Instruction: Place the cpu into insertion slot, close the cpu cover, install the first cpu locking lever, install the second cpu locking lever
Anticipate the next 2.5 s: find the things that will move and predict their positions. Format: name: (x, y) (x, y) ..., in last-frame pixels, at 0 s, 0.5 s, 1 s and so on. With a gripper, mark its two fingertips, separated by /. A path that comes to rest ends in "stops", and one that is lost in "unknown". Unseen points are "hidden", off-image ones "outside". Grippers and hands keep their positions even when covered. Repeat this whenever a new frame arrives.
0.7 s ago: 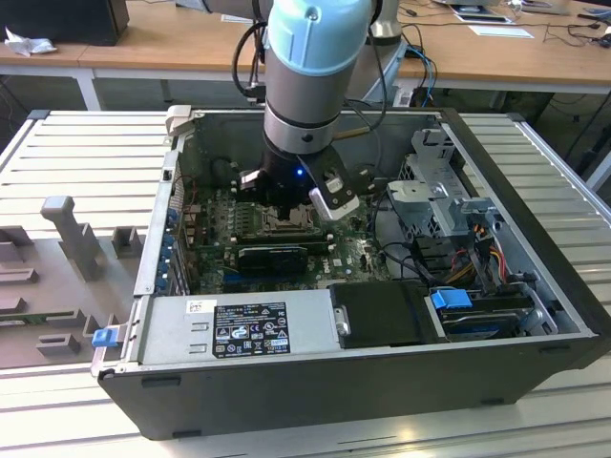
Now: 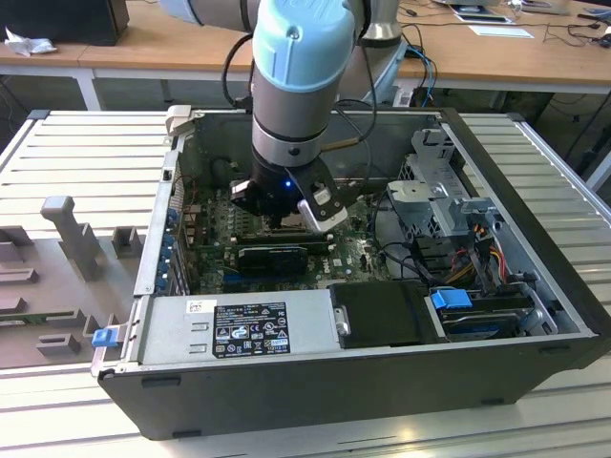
gripper: (275, 225)/(274, 225) (268, 231)/(268, 231) (264, 235)/(264, 235) (263, 237)/(263, 237) (263, 235)/(263, 235) (261, 232)/(261, 232)

